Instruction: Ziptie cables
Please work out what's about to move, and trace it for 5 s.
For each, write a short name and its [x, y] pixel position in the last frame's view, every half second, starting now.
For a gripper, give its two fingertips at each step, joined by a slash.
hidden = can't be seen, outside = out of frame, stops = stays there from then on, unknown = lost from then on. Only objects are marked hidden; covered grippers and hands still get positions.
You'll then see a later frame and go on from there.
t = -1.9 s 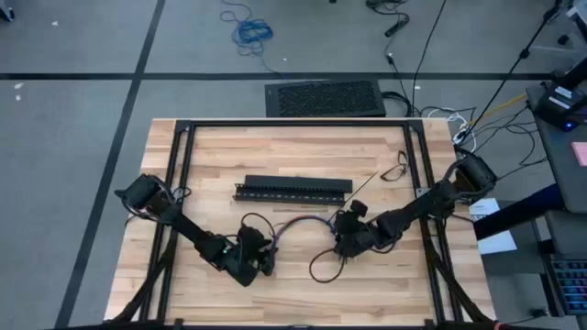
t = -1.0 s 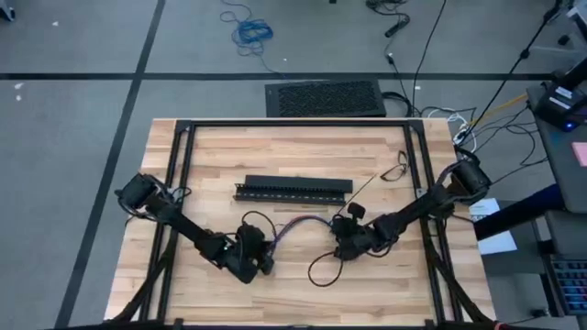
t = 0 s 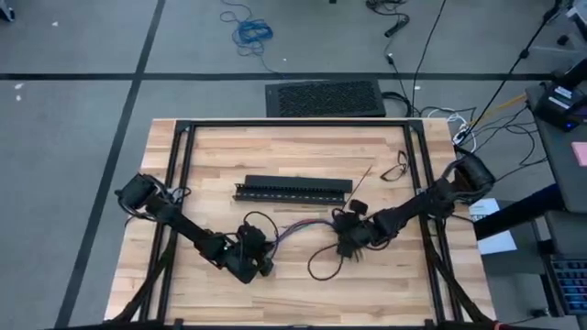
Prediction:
multicolored cable bundle: [311, 223] [312, 225] [305, 205] [300, 187] [296, 174] [293, 174] [292, 180] [290, 186] [289, 189] [289, 191] [291, 199]
black zip tie: [353, 193] [351, 195] [346, 183] [344, 162] [335, 149] [326, 150] [323, 152] [319, 154] [321, 154] [322, 158] [318, 174]
black zip tie: [278, 230] [277, 232] [284, 216] [281, 204] [274, 204] [270, 207] [268, 209] [266, 211] [262, 212] [258, 213] [264, 221]
left gripper: [271, 243]/[275, 246] [271, 242]/[274, 245] [263, 215]/[266, 218] [258, 195]/[262, 197] [255, 185]/[259, 187] [253, 185]/[257, 188] [252, 189]/[256, 192] [251, 193]/[254, 196] [251, 195]/[254, 199] [252, 199]/[255, 203] [252, 205]/[255, 209]
right gripper: [332, 226]/[335, 223] [330, 227]/[333, 224] [328, 208]/[331, 204] [326, 191]/[329, 186] [321, 179]/[324, 175] [317, 179]/[320, 175] [314, 184]/[316, 180] [311, 190]/[313, 185] [309, 192]/[311, 187] [308, 192]/[309, 188] [304, 194]/[305, 189]

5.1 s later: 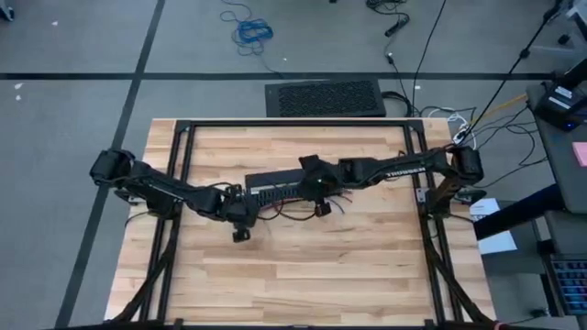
multicolored cable bundle: [292, 201] [292, 202] [293, 200] [293, 200] [293, 200] [293, 198] [292, 196] [291, 199] [295, 210] [302, 225] [306, 232]
black slotted cable duct: [291, 192] [291, 192] [291, 192] [290, 193] [291, 193] [291, 191] [291, 190] [293, 192] [297, 202] [302, 216] [305, 226]
black zip tie: [317, 178] [321, 185] [334, 216] [332, 216] [331, 216] [330, 217] [328, 219] [325, 225] [328, 226] [329, 212] [328, 206]
black zip tie: [266, 223] [262, 218] [257, 214] [257, 214] [258, 214] [257, 214] [257, 214] [256, 217] [258, 228] [262, 245] [262, 253]
left gripper: [252, 206]/[255, 210] [252, 204]/[256, 213] [242, 196]/[256, 212] [240, 197]/[256, 212] [243, 195]/[259, 210] [247, 194]/[260, 208] [250, 194]/[261, 206] [251, 195]/[261, 205] [256, 202]/[263, 210] [263, 219]/[268, 225] [267, 228]/[271, 234]
right gripper: [303, 194]/[305, 190] [304, 195]/[305, 188] [320, 195]/[324, 180] [336, 202]/[339, 182] [334, 202]/[338, 182] [328, 198]/[332, 181] [324, 195]/[328, 181] [326, 195]/[329, 186] [330, 203]/[331, 196] [337, 213]/[338, 207] [341, 221]/[342, 214]

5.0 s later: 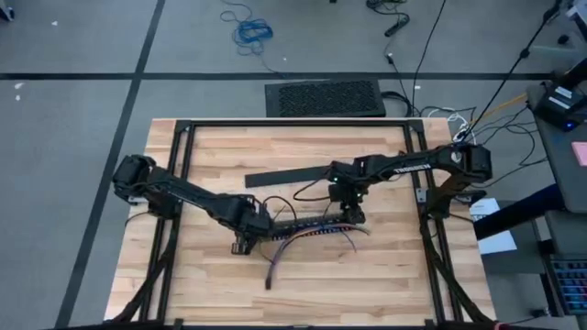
black zip tie: [328, 206] [331, 211] [331, 215] [336, 219] [342, 218] [346, 214] [345, 207] [345, 201] [345, 198] [346, 195] [346, 188]
black zip tie: [262, 253] [263, 256] [263, 260] [263, 256] [263, 250] [262, 249] [259, 252] [258, 254] [258, 254] [260, 258] [266, 265]
left gripper: [267, 228]/[271, 234] [268, 232]/[271, 237] [269, 234]/[273, 240] [271, 223]/[274, 230] [268, 211]/[271, 221] [263, 205]/[265, 219] [258, 197]/[260, 217] [260, 201]/[260, 225] [259, 209]/[261, 226] [258, 222]/[263, 233] [263, 240]/[268, 249]
right gripper: [341, 221]/[342, 214] [344, 225]/[345, 218] [348, 230]/[349, 223] [348, 216]/[350, 200] [349, 196]/[354, 178] [352, 180]/[362, 166] [342, 194]/[350, 179] [326, 222]/[330, 204] [312, 242]/[315, 223] [309, 241]/[311, 224] [311, 232]/[312, 220]

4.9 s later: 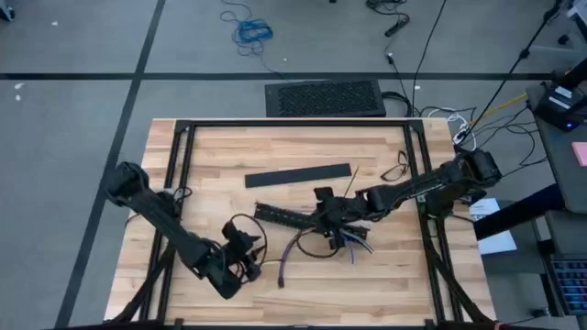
multicolored cable bundle: [316, 232] [320, 227] [317, 216] [316, 215] [315, 213] [313, 210] [311, 206] [309, 197] [307, 189] stops
black slotted cable duct: [312, 223] [312, 219] [306, 206] [306, 206] [305, 207] [304, 208] [303, 209] [302, 209] [298, 207] stops
black zip tie: [347, 192] [347, 181] [337, 171] [338, 165] [348, 167] [358, 169] [365, 170] [366, 170] [366, 168] stops
black zip tie: [262, 263] [274, 269] [278, 263] [278, 259] [273, 257] [269, 255] [262, 249] [251, 237] [240, 220] [231, 214] [234, 222]
left gripper: [260, 237]/[266, 246] [271, 250]/[275, 259] [273, 249]/[278, 258] [276, 248]/[281, 258] [270, 244]/[275, 254] [263, 240]/[269, 250] [252, 239]/[257, 247] [234, 243]/[238, 247] [230, 233]/[237, 239] [245, 219]/[256, 229] [253, 213]/[263, 225]
right gripper: [311, 233]/[312, 219] [310, 227]/[312, 223] [307, 219]/[309, 214] [301, 218]/[303, 214] [299, 216]/[301, 211] [298, 213]/[300, 209] [296, 208]/[298, 204] [294, 200]/[296, 195] [293, 189]/[295, 185] stops

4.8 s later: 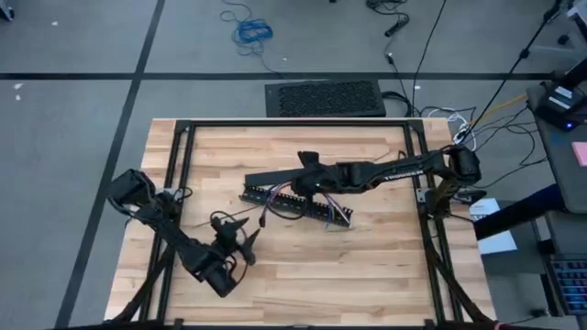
multicolored cable bundle: [304, 188] [304, 189] [305, 190] [313, 204] [314, 199] [314, 203] [314, 202] [314, 202] [314, 204] stops
black slotted cable duct: [296, 205] [298, 206] [302, 208] [319, 216] [316, 219] [315, 217] [314, 216] [315, 214] stops
black zip tie: [362, 166] [362, 167] [365, 166] [367, 178] [361, 188] [363, 186] [363, 185] [362, 181] [361, 177] stops
black zip tie: [227, 216] [243, 230] [260, 243] [264, 235] [274, 236] [272, 244] [272, 244] [271, 245] [270, 246] [271, 234] [273, 216]
left gripper: [249, 217]/[260, 228] [257, 207]/[267, 219] [262, 209]/[267, 214] [269, 209]/[272, 213] [272, 212]/[276, 215] [271, 217]/[275, 221] [271, 218]/[275, 222] [271, 220]/[275, 223] [271, 222]/[274, 225] [272, 216]/[275, 219] [275, 201]/[277, 205]
right gripper: [291, 188]/[293, 183] [291, 190]/[293, 186] [293, 192]/[295, 188] [302, 207]/[304, 195] [338, 213]/[343, 193] [347, 225]/[355, 207] [341, 222]/[348, 206] [337, 218]/[343, 206] [334, 215]/[339, 207] [336, 214]/[339, 210] [340, 217]/[343, 212]

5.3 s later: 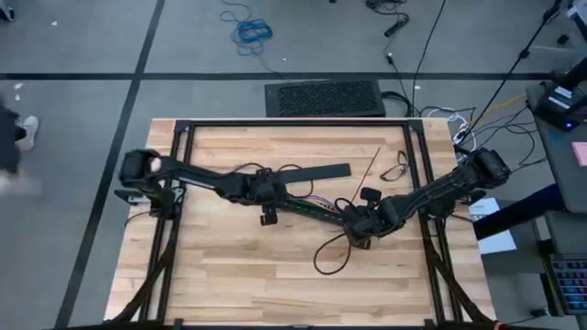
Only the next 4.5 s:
black zip tie: [365, 177] [359, 172] [353, 167] [345, 162] [344, 164] [341, 163] [340, 161] [338, 166] [330, 172] [331, 187]
left gripper: [277, 196]/[279, 201] [278, 204]/[279, 209] [278, 210]/[280, 214] [278, 211]/[280, 216] [277, 212]/[279, 216] [277, 213]/[279, 218] [277, 214]/[279, 218] [277, 216]/[279, 221] stops
right gripper: [340, 216]/[344, 212] [339, 213]/[342, 208] [337, 209]/[340, 205] [333, 205]/[336, 201] [332, 204]/[335, 199] [333, 204]/[336, 200] [333, 206]/[335, 197] [320, 203]/[322, 193] [320, 212]/[322, 206] [328, 214]/[330, 208]

